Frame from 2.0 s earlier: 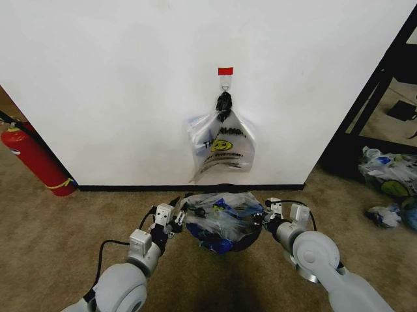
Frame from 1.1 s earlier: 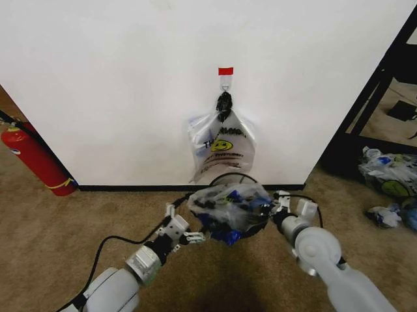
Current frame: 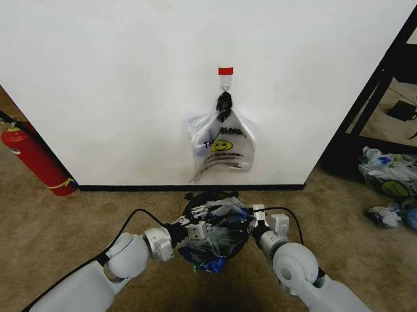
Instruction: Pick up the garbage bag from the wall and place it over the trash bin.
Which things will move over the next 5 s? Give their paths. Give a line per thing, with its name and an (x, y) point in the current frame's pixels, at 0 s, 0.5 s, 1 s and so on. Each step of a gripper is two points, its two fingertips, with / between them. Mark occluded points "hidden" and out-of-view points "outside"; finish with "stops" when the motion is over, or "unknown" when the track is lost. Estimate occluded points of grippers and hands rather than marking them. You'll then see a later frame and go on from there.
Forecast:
clear smiley garbage bag with blue handles: (216, 234) (217, 234) (217, 233) (217, 235) (216, 236) (216, 229) (216, 223) (219, 217) (221, 212) (224, 208) (226, 205)
red trash bin with black rim: (216, 227) (217, 226) (218, 226) (218, 227) (218, 228) (219, 226) (220, 224) (222, 219) (223, 213) (225, 209) (227, 206)
robot's left gripper: (220, 207)/(222, 215) (222, 219)/(223, 221) (217, 209)/(219, 227) (218, 210)/(220, 217) (218, 201)/(218, 201) (199, 186)/(199, 186) (198, 190)/(198, 191) (195, 179)/(205, 188) (177, 171)/(198, 181) (180, 216)/(204, 218) (178, 228)/(203, 230)
robot's right gripper: (238, 211)/(238, 211) (240, 210)/(240, 210) (241, 210)/(241, 210) (240, 211)/(240, 211) (239, 214)/(239, 214) (237, 206)/(237, 206) (238, 201)/(238, 201) (240, 204)/(240, 204) (246, 204)/(246, 204) (249, 201)/(249, 201) (255, 197)/(255, 197)

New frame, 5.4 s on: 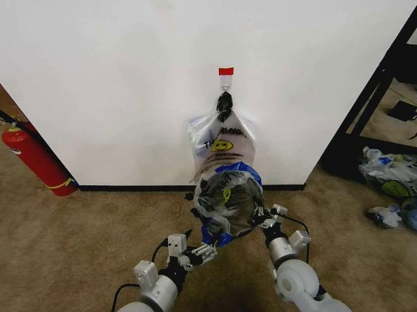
clear smiley garbage bag with blue handles: (228, 203) (225, 200) (229, 199) (227, 198) (225, 198) (225, 199) (228, 203) (227, 202) (226, 202) (225, 211) (225, 223)
red trash bin with black rim: (229, 204) (226, 202) (229, 200) (228, 199) (226, 199) (227, 200) (231, 202) (232, 202) (232, 202) (229, 209) (226, 218)
robot's left gripper: (193, 232)/(218, 234) (204, 231)/(220, 232) (211, 233)/(213, 233) (210, 242)/(210, 242) (189, 229)/(190, 229) (183, 224)/(183, 224) (171, 225)/(179, 228) (169, 221)/(190, 229) (149, 225)/(171, 232) (162, 219)/(185, 228) (166, 193)/(187, 208)
robot's right gripper: (255, 197)/(255, 197) (252, 195)/(252, 195) (255, 192)/(255, 192) (257, 191)/(257, 191) (255, 193)/(254, 193) (253, 196)/(253, 196) (259, 195)/(259, 195) (257, 195)/(257, 195) (258, 193)/(258, 193) (258, 193)/(258, 193) (263, 196)/(263, 196)

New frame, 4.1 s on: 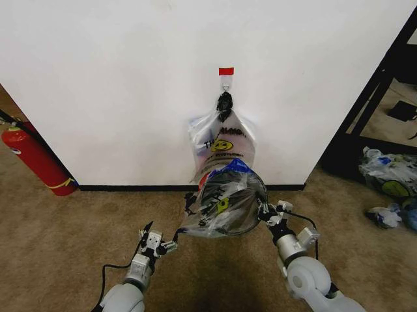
clear smiley garbage bag with blue handles: (225, 202) (225, 214) (225, 225) (225, 237) (221, 238) (220, 240) (218, 242) (216, 240) (214, 233) (213, 224) (209, 221)
red trash bin with black rim: (232, 201) (229, 211) (225, 220) (222, 229) (218, 229) (218, 231) (216, 236) (214, 237) (213, 232) (214, 224) (209, 223)
robot's left gripper: (151, 223)/(174, 230) (170, 220)/(192, 233) (173, 182)/(193, 201) (195, 191)/(212, 208) (206, 202)/(213, 208) (207, 201)/(207, 201) (194, 191)/(194, 191) (188, 188)/(189, 189) (152, 192)/(165, 193) (175, 181)/(197, 185) (200, 220)/(208, 221)
robot's right gripper: (258, 193)/(258, 193) (261, 191)/(260, 191) (260, 199)/(260, 199) (246, 207)/(245, 207) (241, 207)/(241, 207) (240, 209)/(240, 209) (240, 214)/(240, 214) (239, 212)/(239, 212) (241, 213)/(241, 213) (241, 212)/(241, 212) (235, 210)/(235, 210)

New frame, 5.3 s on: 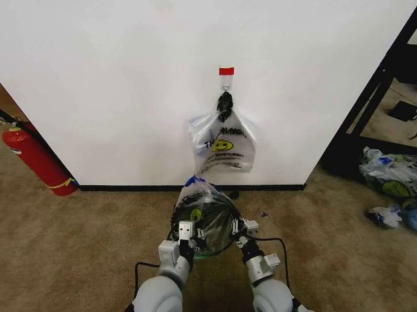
clear smiley garbage bag with blue handles: (205, 220) (198, 222) (192, 227) (187, 231) (189, 230) (191, 229) (191, 228) (200, 219) (209, 214) (219, 217) (220, 209)
red trash bin with black rim: (206, 222) (199, 223) (193, 227) (189, 230) (191, 229) (193, 229) (193, 228) (202, 220) (210, 216) (222, 216) (224, 208)
robot's left gripper: (202, 221)/(202, 221) (194, 218)/(194, 218) (192, 215)/(192, 215) (192, 210)/(192, 210) (183, 208)/(184, 208) (187, 204)/(187, 204) (207, 216)/(207, 216) (210, 221)/(210, 221) (195, 217)/(195, 217) (182, 202)/(182, 202) (180, 222)/(180, 222)
robot's right gripper: (231, 206)/(231, 206) (227, 208)/(226, 208) (221, 213)/(221, 213) (215, 216)/(215, 216) (218, 214)/(218, 214) (218, 214)/(217, 215) (220, 212)/(220, 212) (232, 203)/(232, 203) (233, 200)/(233, 200) (249, 206)/(249, 206) (251, 204)/(251, 204)

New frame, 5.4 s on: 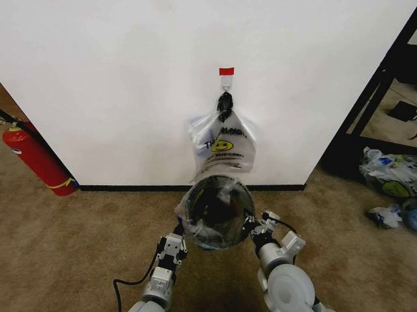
clear smiley garbage bag with blue handles: (216, 213) (210, 213) (216, 207) (220, 214) (225, 222) (225, 227) stops
red trash bin with black rim: (219, 212) (213, 212) (218, 207) (222, 216) (225, 224) (226, 230) stops
robot's left gripper: (181, 224)/(181, 224) (178, 223)/(178, 223) (178, 224)/(178, 224) (174, 223)/(174, 223) (171, 224)/(171, 224) (171, 226)/(171, 226) (171, 226)/(172, 226) (161, 188)/(169, 189) (122, 175)/(148, 176) stops
robot's right gripper: (246, 209)/(246, 209) (239, 210)/(239, 210) (244, 206)/(244, 206) (248, 208)/(248, 208) (254, 223)/(254, 223) (256, 227)/(250, 223) (261, 228)/(243, 219) (291, 184)/(261, 187) (312, 192)/(279, 192) (304, 193)/(272, 194) (301, 195)/(271, 196)

